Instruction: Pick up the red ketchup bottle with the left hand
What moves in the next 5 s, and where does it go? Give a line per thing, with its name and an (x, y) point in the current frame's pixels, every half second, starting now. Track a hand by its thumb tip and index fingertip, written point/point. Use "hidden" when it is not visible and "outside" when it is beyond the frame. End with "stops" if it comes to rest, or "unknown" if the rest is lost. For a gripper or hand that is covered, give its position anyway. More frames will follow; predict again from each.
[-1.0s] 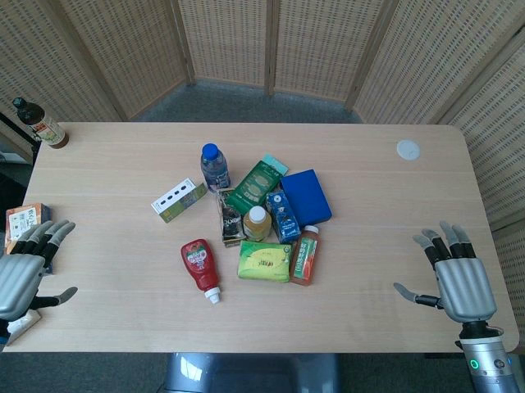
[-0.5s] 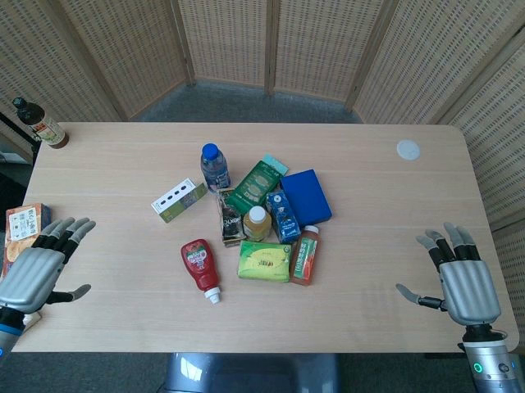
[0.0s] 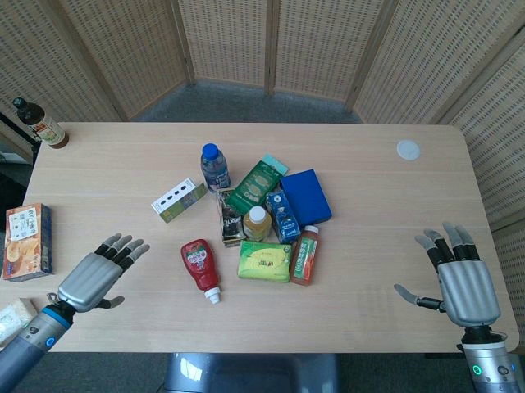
red ketchup bottle: (201, 268) (201, 268) (201, 268) (204, 267) (205, 268) (205, 268) (205, 268) (205, 267) (201, 271) (194, 274) (183, 253)
black snack packet: (231, 217) (231, 217) (231, 217) (231, 217) (228, 220) (225, 226) stops
left robot hand: (124, 298)/(149, 246) (155, 291)/(185, 250) (183, 283)/(214, 244) (198, 282)/(229, 246) (199, 285)/(228, 252) (196, 286)/(224, 254) (191, 289)/(219, 256) (190, 291)/(218, 259) (197, 291)/(222, 262) (195, 288)/(211, 263) (188, 269)/(198, 238)
right robot hand: (395, 285)/(415, 237) (409, 288)/(433, 240) (424, 291)/(452, 243) (433, 293)/(464, 246) (434, 294)/(464, 245) (432, 293)/(462, 245) (431, 293)/(461, 246) (432, 294)/(462, 246) (436, 295)/(467, 246) (434, 295)/(464, 246) (424, 293)/(452, 245)

